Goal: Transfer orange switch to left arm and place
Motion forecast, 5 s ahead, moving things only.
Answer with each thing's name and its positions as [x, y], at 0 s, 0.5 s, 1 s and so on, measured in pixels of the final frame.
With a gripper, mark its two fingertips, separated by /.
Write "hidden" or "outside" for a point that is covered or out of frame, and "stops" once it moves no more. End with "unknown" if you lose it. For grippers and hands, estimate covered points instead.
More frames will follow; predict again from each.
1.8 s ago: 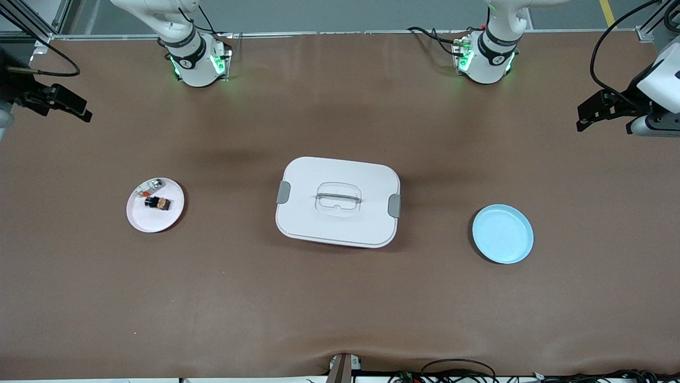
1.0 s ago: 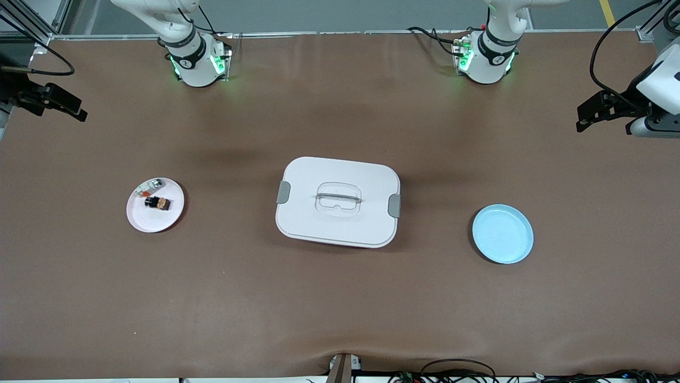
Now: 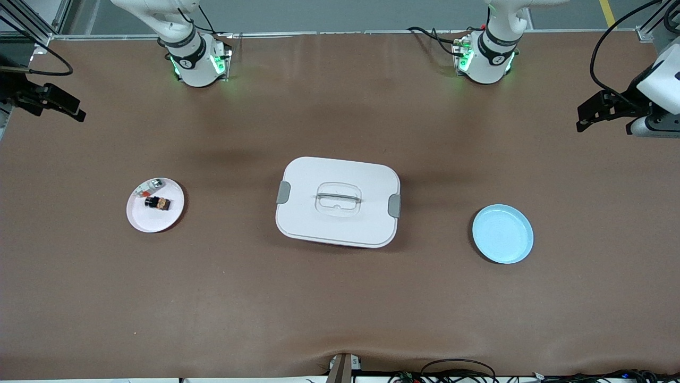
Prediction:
robot's right gripper: [43, 113]/[83, 118] [39, 114]/[78, 120] [44, 122]/[82, 128] [57, 136]/[93, 142] [68, 153]/[103, 159] [77, 158]/[111, 164] [105, 187]/[137, 192] [122, 207]/[151, 211] [128, 211]/[155, 215] [134, 208]/[160, 211] [142, 204]/[167, 207]

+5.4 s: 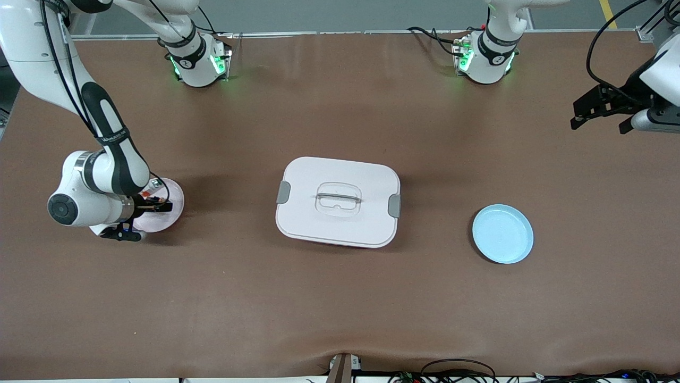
orange and black switch: [157, 203] [157, 203] [157, 203] [157, 203] [153, 206] [168, 201] [199, 193] [237, 184] [271, 181] [300, 180] [318, 178]
robot's left gripper: [573, 126]/[618, 130] [544, 113]/[580, 124] [476, 92]/[505, 110] [428, 102]/[454, 121] [397, 120]/[420, 135] [347, 121]/[374, 139] [321, 129]/[349, 146] [312, 140]/[339, 158] [301, 146]/[329, 163] [300, 156]/[327, 171] [308, 163]/[333, 180]
robot's right gripper: [143, 202]/[169, 205] [145, 201]/[170, 203] [147, 198]/[171, 200] [148, 199]/[167, 200] [135, 202]/[156, 203] [156, 192]/[176, 196] [188, 180]/[207, 189] [235, 167]/[250, 184] [271, 164]/[282, 187] [306, 161]/[315, 186] [321, 158]/[329, 183]

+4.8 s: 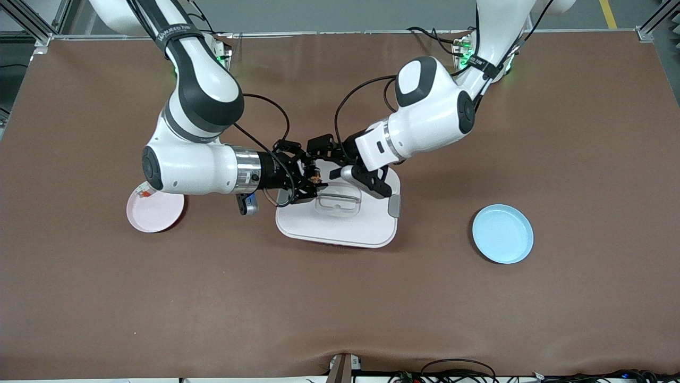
orange and black switch: [313, 179] [323, 177] [330, 177] [333, 178] [334, 178] [334, 178] [336, 177] [348, 171] [372, 156] [402, 138] [428, 133]
robot's left gripper: [302, 160]/[328, 175] [315, 167]/[339, 184] [317, 168]/[340, 185] [317, 173]/[328, 182] [318, 175]/[328, 182] [319, 175]/[328, 182] [322, 173]/[330, 180] [333, 163]/[341, 170] [365, 146]/[373, 155] [395, 127]/[406, 135] [419, 126]/[433, 131]
robot's right gripper: [317, 159]/[326, 184] [328, 157]/[335, 182] [338, 157]/[344, 183] [338, 159]/[344, 185] [339, 160]/[345, 187] [337, 156]/[343, 190] [337, 155]/[343, 191] [336, 155]/[343, 191] [331, 158]/[338, 193] [281, 157]/[299, 186] [210, 158]/[236, 176]

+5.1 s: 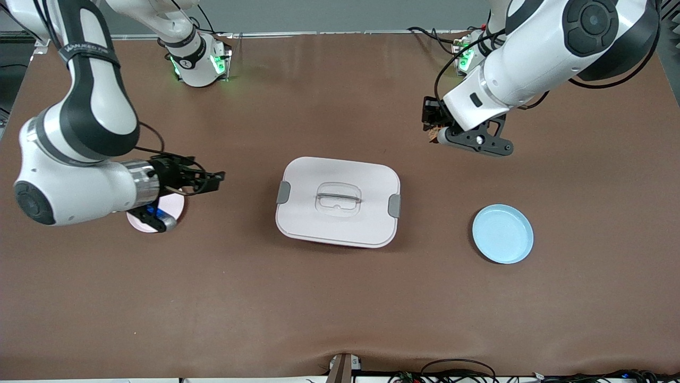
orange and black switch: [433, 133] [477, 141] [511, 150] [538, 154] [545, 190] [532, 207] [520, 217] [512, 222] [507, 224] stops
robot's left gripper: [426, 127]/[440, 130] [464, 137]/[478, 137] [501, 147]/[513, 141] [536, 165]/[544, 153] [546, 201]/[549, 188] [533, 216]/[534, 204] [520, 225]/[522, 213] [511, 230]/[513, 219] [504, 233]/[505, 223] stops
robot's right gripper: [193, 160]/[221, 174] [131, 163]/[164, 166] [93, 163]/[128, 162] [80, 149]/[117, 148] [83, 144]/[120, 143] [70, 153]/[108, 152] [63, 153]/[102, 153] [59, 151]/[98, 147] [65, 146]/[103, 152] [67, 146]/[105, 153] [66, 135]/[105, 142]

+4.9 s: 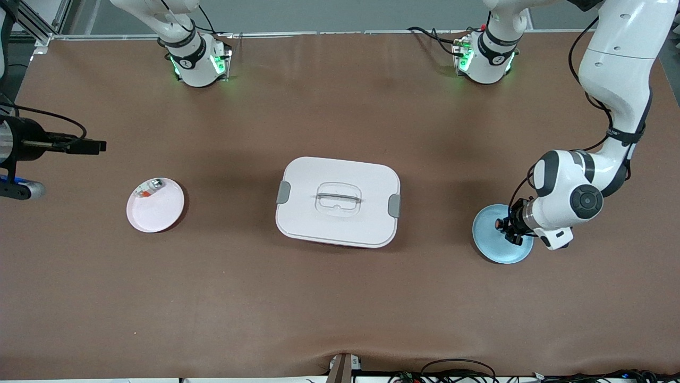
robot's left gripper: [504, 232]/[506, 221] [506, 242]/[511, 216] [508, 244]/[513, 218] [506, 239]/[525, 221] [509, 232]/[536, 225] [526, 228]/[557, 223] [552, 216]/[587, 211] [567, 203]/[605, 198] [581, 187]/[623, 182] [572, 180]/[615, 176] [579, 172]/[623, 168]
robot's right gripper: [67, 138]/[104, 145] [65, 142]/[103, 146] [52, 152]/[91, 154] [60, 144]/[100, 144] [69, 139]/[108, 138] [74, 134]/[113, 134] [79, 130]/[118, 129] [74, 129]/[113, 130] [72, 128]/[110, 129] stops

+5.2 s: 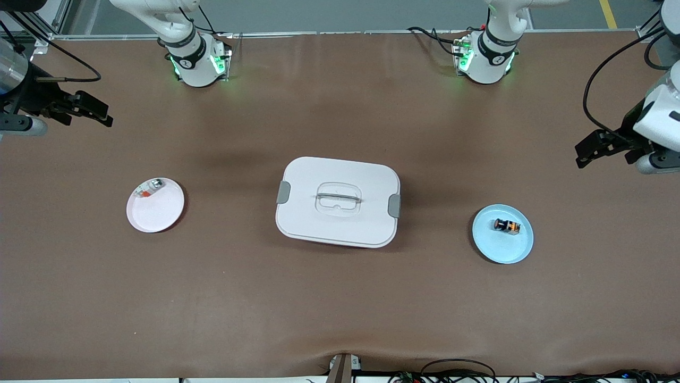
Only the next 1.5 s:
robot's left gripper: [580, 164]/[626, 160] [585, 145]/[631, 140] [584, 135]/[630, 133] [579, 139]/[625, 137]

